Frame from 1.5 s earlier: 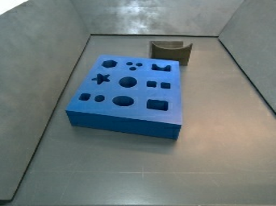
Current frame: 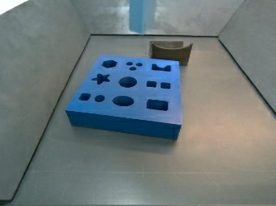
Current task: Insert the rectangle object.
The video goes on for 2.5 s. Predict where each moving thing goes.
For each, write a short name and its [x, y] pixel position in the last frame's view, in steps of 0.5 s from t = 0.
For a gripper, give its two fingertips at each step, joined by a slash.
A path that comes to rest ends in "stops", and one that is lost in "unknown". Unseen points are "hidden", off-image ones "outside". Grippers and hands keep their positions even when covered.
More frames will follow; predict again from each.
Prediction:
light blue rectangular peg: [143, 4] [158, 25] [166, 46] [163, 73] [165, 83] [155, 89]
white robot gripper: outside [167, 18]/[154, 13] [175, 46]/[161, 39] [167, 77]/[162, 66] [167, 88]/[166, 76] [156, 92]/[157, 81]

